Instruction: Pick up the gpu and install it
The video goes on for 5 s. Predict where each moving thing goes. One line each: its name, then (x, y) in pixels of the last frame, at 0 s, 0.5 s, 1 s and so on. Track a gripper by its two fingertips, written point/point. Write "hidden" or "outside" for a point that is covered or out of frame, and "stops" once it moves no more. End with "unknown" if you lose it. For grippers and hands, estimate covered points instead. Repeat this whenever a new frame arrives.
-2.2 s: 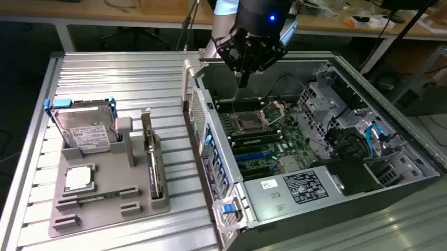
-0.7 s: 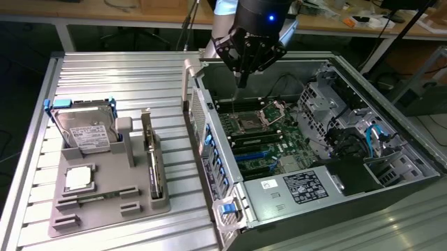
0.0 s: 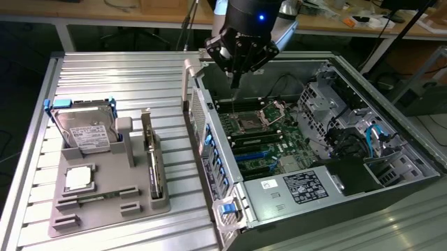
gripper: (233, 84)/(232, 84) (226, 85)/(226, 85) (218, 85)/(217, 85) (208, 86)/(207, 86) (195, 88)/(194, 88) (184, 90)/(184, 90) (172, 92)/(171, 92) (160, 95)/(160, 95) (149, 97)/(149, 97) (143, 98)/(142, 98) (143, 98)/(142, 98)

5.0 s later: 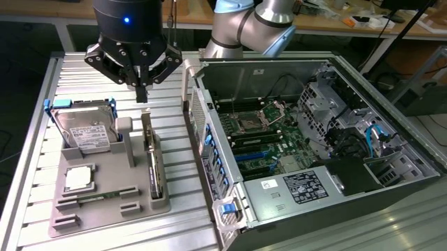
gripper: (143, 98)/(142, 98) (143, 98)/(142, 98) (144, 98)/(141, 98) (152, 98)/(133, 98) (157, 96)/(127, 97) (158, 97)/(126, 98) (159, 106)/(127, 107) (161, 116)/(128, 118) (162, 122)/(130, 124) (164, 126)/(133, 128) (166, 129)/(135, 131)

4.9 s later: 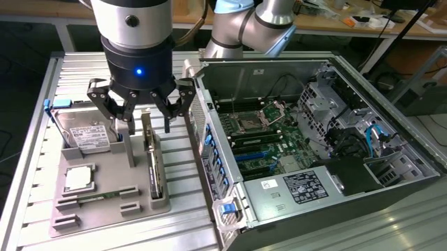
gripper: (166, 129)/(135, 131) (167, 133)/(136, 135) (167, 137)/(138, 139) (167, 140)/(138, 142) (167, 143)/(139, 145) (167, 146)/(139, 148) (168, 149)/(140, 151) (168, 151)/(140, 154) (168, 154)/(141, 156) (167, 157)/(140, 159) (165, 159)/(139, 162)

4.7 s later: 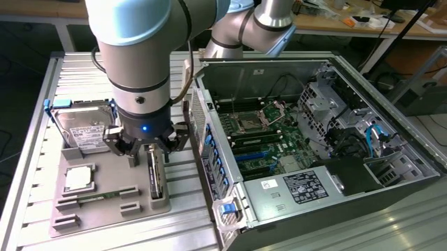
gripper: (165, 158)/(139, 160) (165, 160)/(139, 162) (164, 161)/(139, 164) (164, 162)/(139, 164) (164, 162)/(139, 164) (164, 162)/(139, 165) (159, 163)/(144, 165) (159, 164)/(147, 165) stops

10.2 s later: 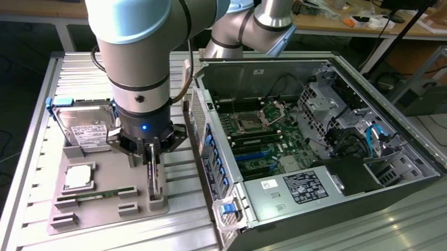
graphics card: (152, 155) (151, 150) (150, 145) (149, 142) (149, 137) (149, 133) (148, 128) (148, 122) (147, 115) (146, 109) (146, 107)
gripper: (157, 158)/(148, 159) (157, 154)/(147, 155) (156, 150)/(147, 151) (156, 144)/(146, 145) (155, 138)/(145, 139) (155, 132)/(144, 133) (154, 126)/(144, 127) (154, 118)/(143, 119) (153, 110)/(142, 111) (153, 102)/(141, 103) (153, 102)/(141, 102)

